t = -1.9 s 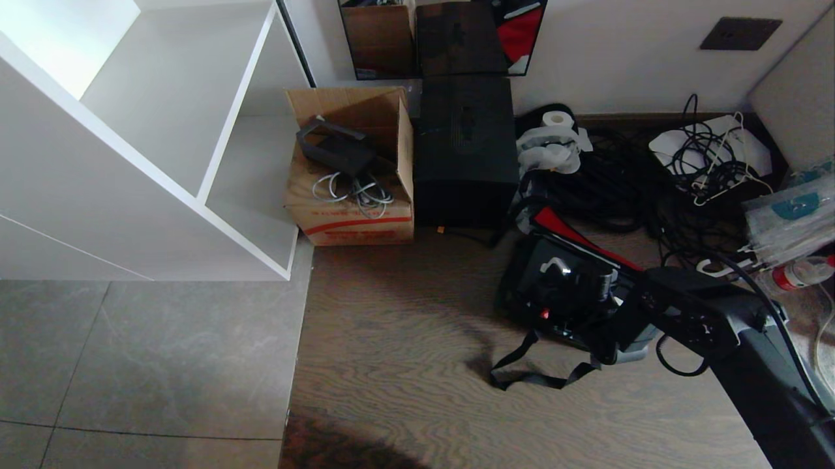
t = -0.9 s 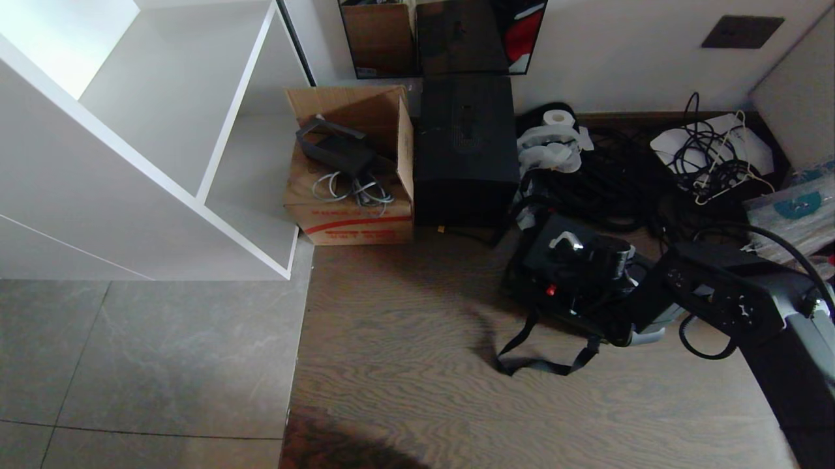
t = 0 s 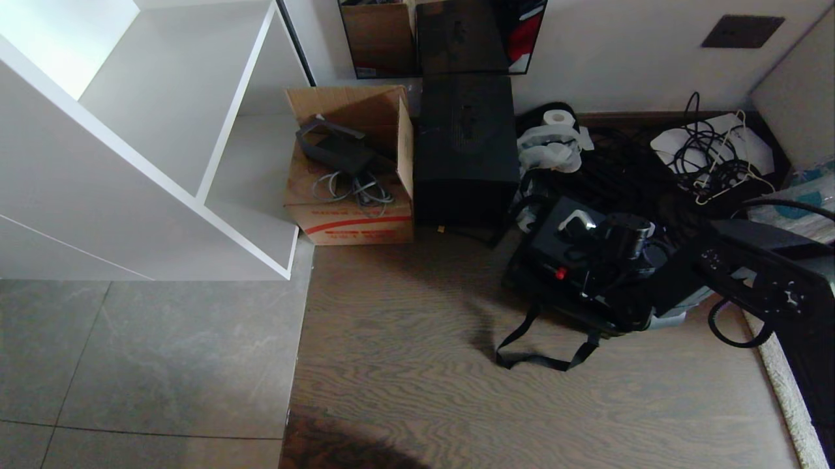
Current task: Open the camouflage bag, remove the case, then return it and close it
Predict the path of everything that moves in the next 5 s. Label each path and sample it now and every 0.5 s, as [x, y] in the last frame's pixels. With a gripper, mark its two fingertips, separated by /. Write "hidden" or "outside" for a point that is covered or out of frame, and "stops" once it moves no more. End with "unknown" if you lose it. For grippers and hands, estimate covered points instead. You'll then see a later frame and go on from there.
black case with handle: [596, 262] [601, 255] [597, 250] [594, 242] [589, 237] [574, 238] [549, 248] [524, 259] [501, 281] [485, 298] [482, 305]
robot's right gripper: [631, 218]/[635, 215] [636, 208]/[640, 206] [629, 201]/[633, 198] [630, 194]/[634, 191] [626, 190]/[631, 187] [611, 191]/[615, 188] [587, 194]/[591, 191] [555, 209]/[559, 206] [523, 238]/[527, 235] [505, 254]/[508, 251] [502, 266]/[505, 263]

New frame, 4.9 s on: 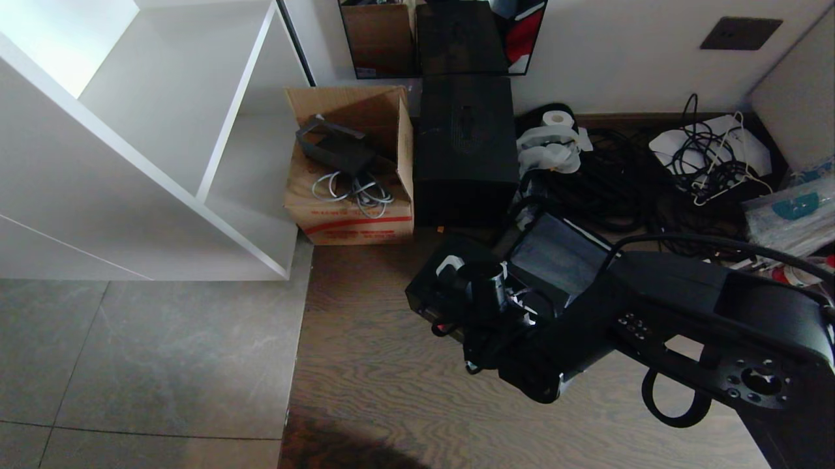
black case with handle: [480, 306] [496, 297] [512, 288] [520, 281] [519, 295] [518, 302] [516, 313] stops
robot's right gripper: [500, 265]/[504, 262] [519, 265]/[522, 262] [534, 255]/[538, 252] [544, 249]/[548, 246] [539, 258]/[542, 255] [535, 264]/[538, 262] [526, 283]/[542, 269] [517, 305]/[544, 278] [565, 296]/[567, 295] [665, 328]/[666, 327] [802, 397]/[804, 396]

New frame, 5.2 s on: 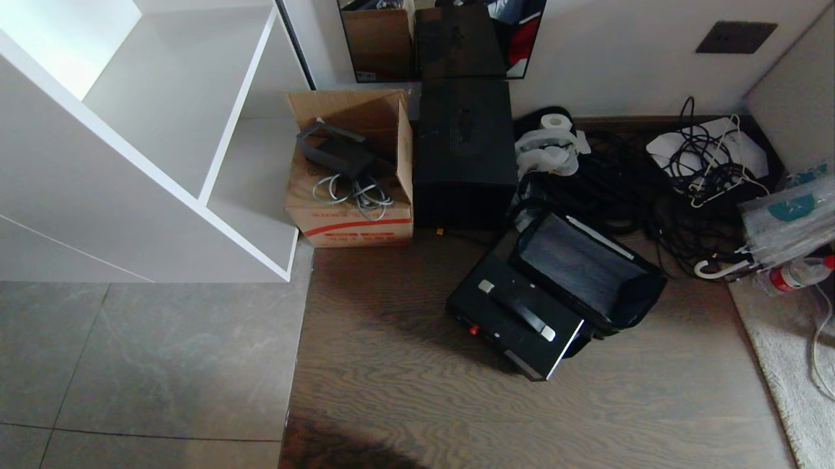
black case with handle: [515, 317] [515, 317] [515, 317] [515, 317] [515, 317] [515, 317] [515, 317] [515, 317] [514, 308] [513, 301] [514, 298]
dark camouflage bag: [579, 274] [579, 274] [579, 274] [579, 274] [579, 274] [579, 274] [579, 274] [579, 274] [576, 265] [574, 259] [576, 256]
robot's right gripper: outside [833, 454]/outside outside outside stops

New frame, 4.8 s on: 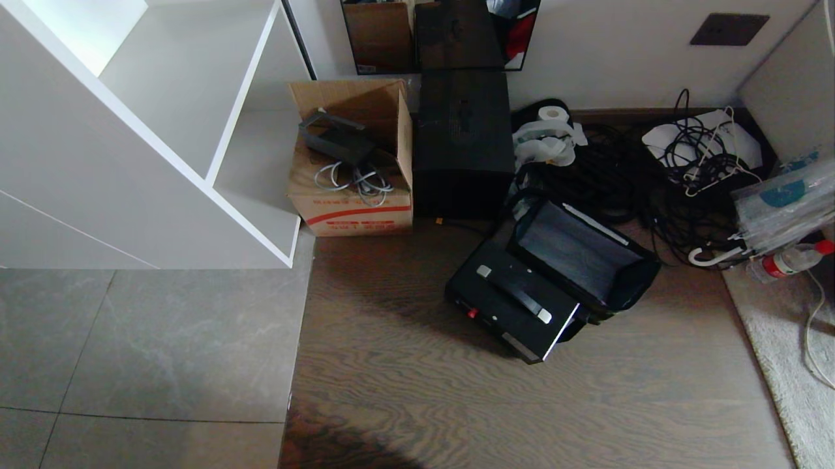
dark camouflage bag: [574, 259] [580, 250] [585, 243] stops
robot's right gripper: outside outside outside outside outside outside outside outside outside [680, 313]/[681, 314] [548, 241]/[548, 242]

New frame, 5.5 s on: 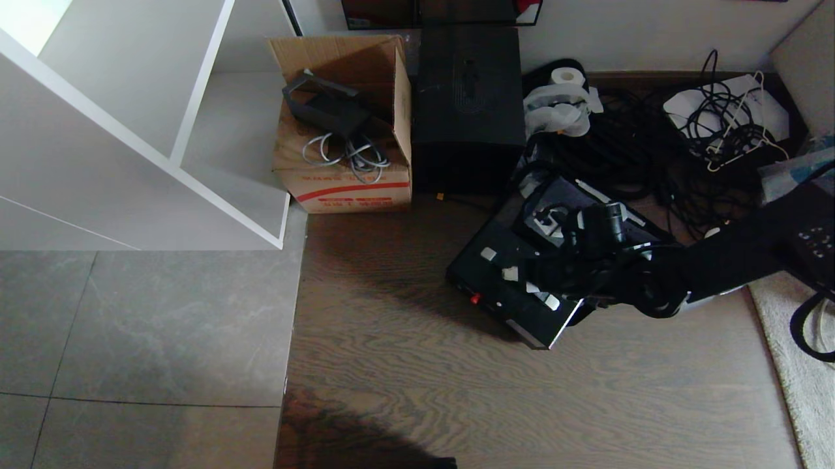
robot's right gripper: [504, 263]/[505, 263] [490, 277]/[513, 268] [503, 273]/[539, 249] [498, 274]/[533, 242] [518, 281]/[553, 251] [520, 275]/[555, 246] [527, 282]/[562, 251] [531, 266]/[569, 238] [548, 259]/[575, 239] [559, 252]/[563, 249] [554, 254]/[557, 252]

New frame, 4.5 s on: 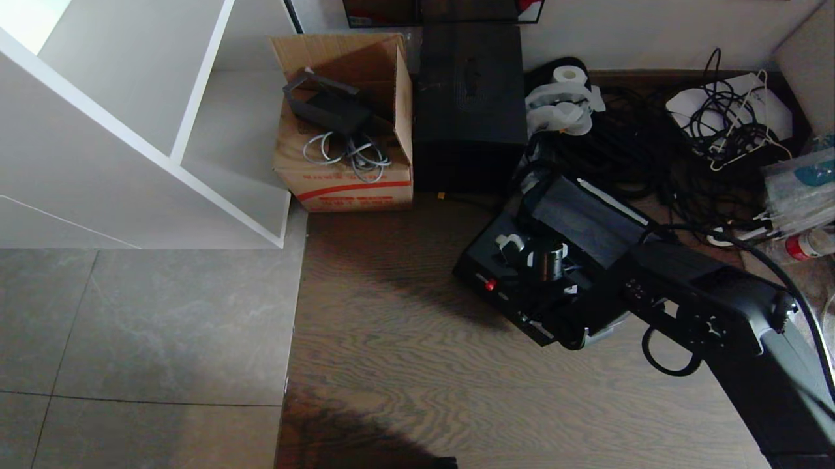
black case with handle: [527, 278] [530, 282] [531, 294] [528, 310] [523, 317] [522, 317] [522, 317] [522, 317] [525, 313] [528, 310] [531, 306]
robot's right gripper: [559, 252]/[562, 249] [554, 254]/[558, 251] [551, 267]/[554, 264] [549, 287]/[552, 284] [542, 299]/[545, 296] [532, 308]/[550, 292] [521, 302]/[549, 279] [521, 296]/[553, 270] [533, 284]/[567, 257] [542, 274]/[578, 247] [546, 274]/[581, 246]

